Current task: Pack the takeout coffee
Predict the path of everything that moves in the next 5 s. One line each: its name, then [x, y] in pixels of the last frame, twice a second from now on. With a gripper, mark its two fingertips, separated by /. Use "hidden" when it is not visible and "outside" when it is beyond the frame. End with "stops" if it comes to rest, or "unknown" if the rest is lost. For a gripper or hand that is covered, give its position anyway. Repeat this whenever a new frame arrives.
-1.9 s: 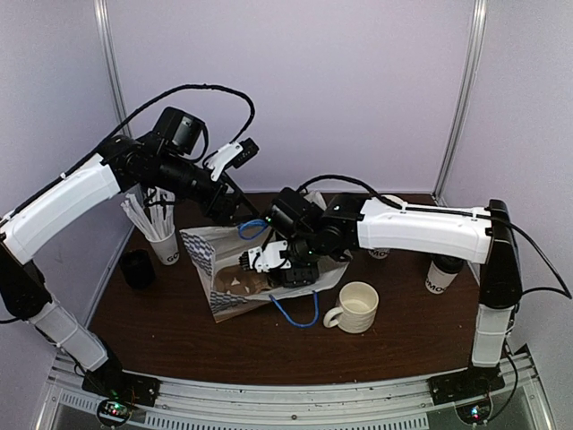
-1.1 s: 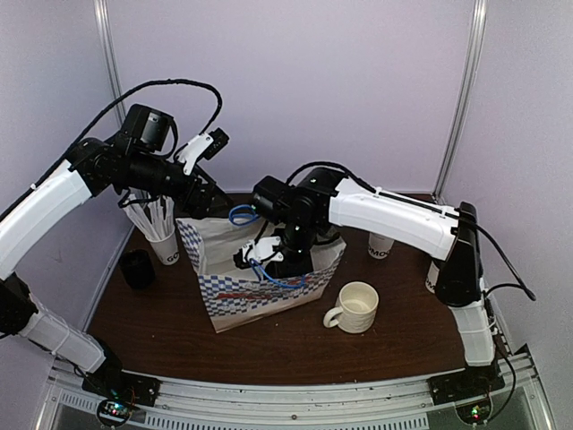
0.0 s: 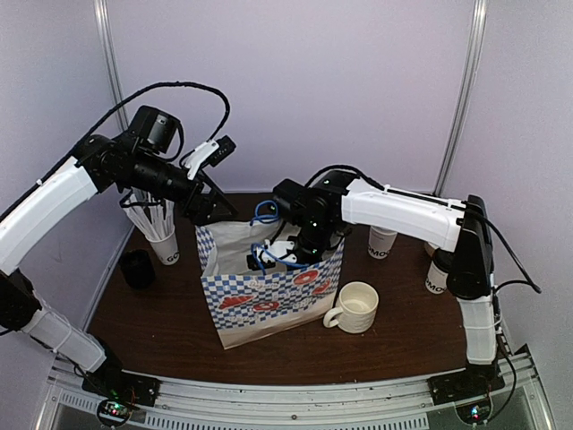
blue checkered paper bag: [268, 280] [267, 280] [269, 274] [264, 266] [259, 259] stops
robot's left gripper: [222, 197]/[236, 216] [222, 200]/[236, 219] [223, 203]/[235, 221] [224, 198]/[237, 217] [214, 180]/[231, 197] [204, 179]/[223, 196] [203, 183]/[222, 200] [203, 184]/[222, 201] [205, 186]/[224, 202] stops
robot's right gripper: [295, 298]/[293, 274] [290, 298]/[287, 262] [294, 284]/[290, 245] [298, 268]/[293, 227] [374, 204]/[377, 170] [441, 250]/[458, 234] [444, 259]/[460, 242] [441, 262]/[456, 246] [441, 262]/[456, 247] [441, 265]/[456, 250] [446, 261]/[458, 248]

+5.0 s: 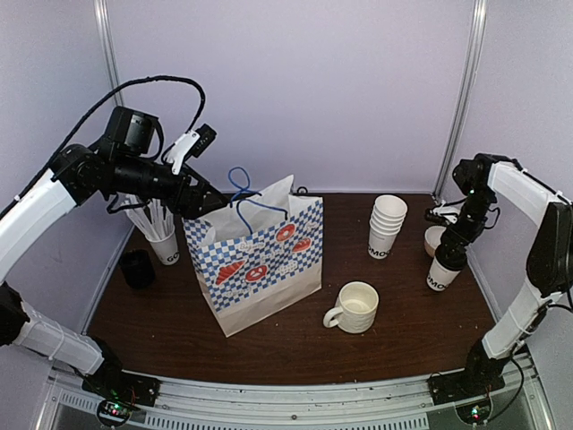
blue checkered paper bag: [257, 257] [257, 257] [257, 257] [257, 257] [257, 257] [259, 255] [264, 260] [273, 277] [282, 295] [277, 286] [276, 285]
white coffee cup with black lid: [446, 268] [435, 231] [385, 172] [331, 165] [287, 188] [269, 212] [261, 239] [266, 272] [272, 306] hidden hidden
robot's left gripper: [208, 186]/[227, 203] [202, 185]/[223, 201] [192, 205]/[219, 211] [202, 208]/[222, 215] [217, 205]/[222, 208] [226, 201]/[227, 202] [231, 190]/[232, 192] [234, 185]/[245, 196] [200, 180]/[216, 195] [202, 181]/[221, 195] [200, 193]/[220, 203]
robot's right gripper: [446, 261]/[458, 248] [442, 227]/[454, 212] [403, 175]/[413, 156] [353, 169]/[361, 144] [303, 193]/[310, 164] [290, 207]/[295, 176] [271, 246]/[271, 213] [276, 267]/[273, 233] [290, 309]/[279, 274] [285, 308]/[273, 271] [279, 308]/[267, 272]

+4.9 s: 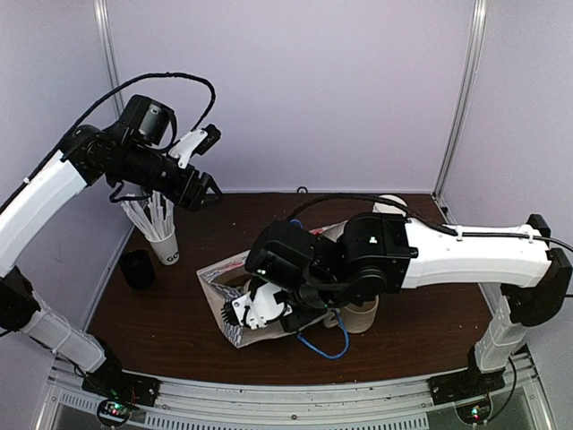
blue checkered paper bag: [277, 286] [272, 280] [270, 287] [268, 293] [263, 276] [262, 283] [264, 293] [264, 294] [263, 297] stops
robot's left gripper: [203, 188]/[223, 200] [175, 203]/[198, 213] [181, 208]/[204, 220] [179, 203]/[204, 216] [183, 203]/[208, 216] [186, 197]/[211, 210] [186, 194]/[210, 206] [187, 195]/[212, 208] [187, 197]/[212, 210] [188, 198]/[212, 211] [188, 201]/[212, 214]
robot's right gripper: [280, 309]/[267, 273] [255, 307]/[244, 270] [244, 309]/[233, 271] [250, 319]/[237, 285] [257, 293]/[250, 258] [257, 303]/[249, 268] [267, 313]/[257, 277] [261, 305]/[253, 270] [258, 309]/[249, 274] [253, 311]/[244, 278] [252, 316]/[242, 284]

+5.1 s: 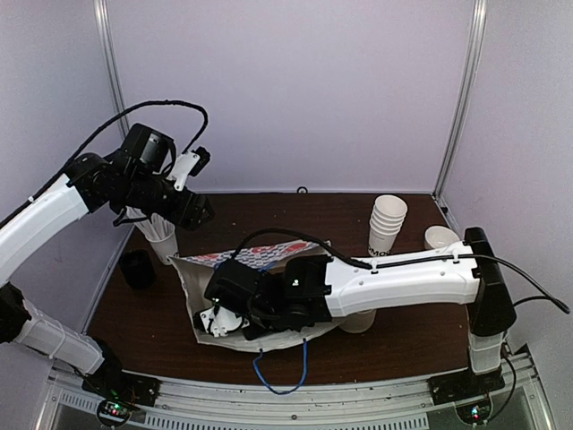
blue checkered paper bag: [260, 296] [257, 285] [254, 273] [254, 270] [253, 267] [253, 265] [252, 264] [251, 262] [252, 263] [252, 289] [249, 306]
white coffee cup with black lid: hidden hidden hidden hidden [237, 290] [237, 290] [237, 288] [235, 285] [235, 286] [241, 313] [245, 326]
white coffee cup with black lid: hidden hidden [284, 284] [282, 282] [281, 281] [281, 280] [280, 279] [278, 278] [278, 279] [284, 300] [285, 307]
robot's left gripper: [189, 203]/[212, 215] [185, 210]/[208, 221] [188, 215]/[209, 225] [209, 232]/[224, 240] [208, 237]/[224, 245] [218, 245]/[231, 250] [218, 243]/[233, 247] [183, 208]/[202, 214] [184, 214]/[204, 219] stops
robot's right gripper: [248, 315]/[239, 284] [245, 309]/[237, 277] [243, 300]/[237, 269] [243, 301]/[237, 270] [244, 304]/[239, 273] [243, 301]/[238, 270] [244, 301]/[239, 270] [242, 294]/[239, 264] [243, 298]/[239, 270] [251, 331]/[240, 302] [258, 346]/[245, 318]

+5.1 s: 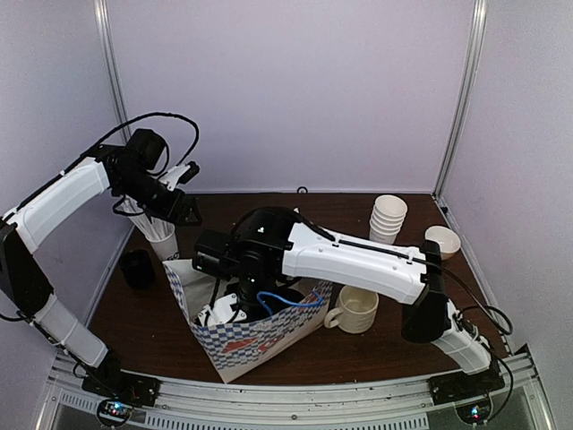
blue checkered paper bag: [248, 308] [249, 307] [252, 307] [255, 306] [254, 306] [256, 307] [257, 309] [258, 307] [257, 302] [257, 295] [263, 284]
white coffee cup with black lid: [245, 327] [246, 327] [248, 333] [249, 338] [248, 337] [250, 337] [252, 338] [253, 338] [252, 336] [249, 330] [247, 314]
white coffee cup with black lid: [286, 307] [286, 307] [290, 310] [291, 312] [289, 311] [290, 311] [294, 312] [296, 314] [294, 312] [290, 307] [291, 299]
robot's left gripper: [182, 217]/[201, 223] [182, 219]/[201, 225] [178, 213]/[196, 219] [189, 208]/[200, 221] [196, 236]/[206, 252] [209, 243]/[217, 253] [216, 244]/[223, 261] [229, 246]/[234, 254] [228, 244]/[228, 244] [228, 241]/[228, 241] [237, 221]/[237, 221]
robot's right gripper: [258, 344]/[244, 317] [258, 342]/[243, 313] [265, 337]/[243, 296] [267, 319]/[245, 274] [276, 324]/[254, 283] [276, 320]/[254, 277] [278, 322]/[254, 280] [291, 336]/[265, 297] [293, 337]/[263, 297] [314, 334]/[273, 289] [336, 267]/[308, 215]

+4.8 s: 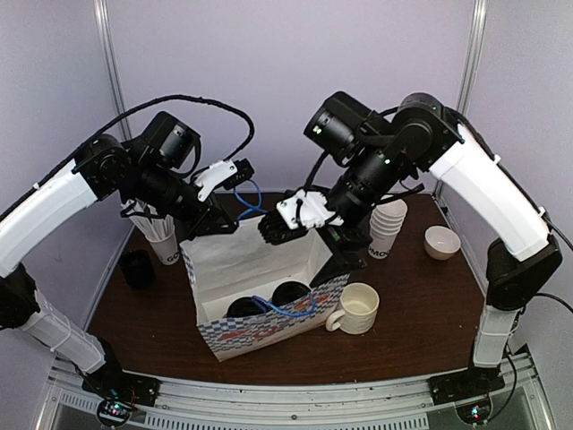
blue checkered paper bag: [262, 287] [265, 279] [263, 262] [262, 262] [261, 262] [261, 262] [270, 268] [276, 287] [280, 302] [265, 266] [257, 262]
white coffee cup with black lid: [247, 318] [247, 305] hidden hidden hidden hidden [248, 297] [250, 305] [252, 311] [245, 297] hidden
white coffee cup with black lid: [291, 302] [290, 292] hidden hidden hidden hidden [293, 286] [296, 294] [298, 300] [287, 280] hidden
robot's left gripper: [233, 228]/[233, 229] [238, 221]/[238, 221] [238, 227]/[245, 247] [229, 207]/[241, 235] [211, 185]/[230, 206] [229, 209]/[231, 212] [239, 221]/[239, 221] [251, 252]/[251, 253] [249, 262]/[249, 262] [229, 220]/[230, 221] [225, 196]/[237, 216]
robot's right gripper: [313, 287]/[283, 237] [367, 263]/[347, 216] [373, 258]/[359, 215] [373, 259]/[359, 216] [373, 264]/[359, 222] [372, 266]/[358, 225] [371, 266]/[358, 224] [373, 272]/[361, 232] [383, 270]/[372, 230] [384, 269]/[374, 229] [389, 270]/[379, 230]

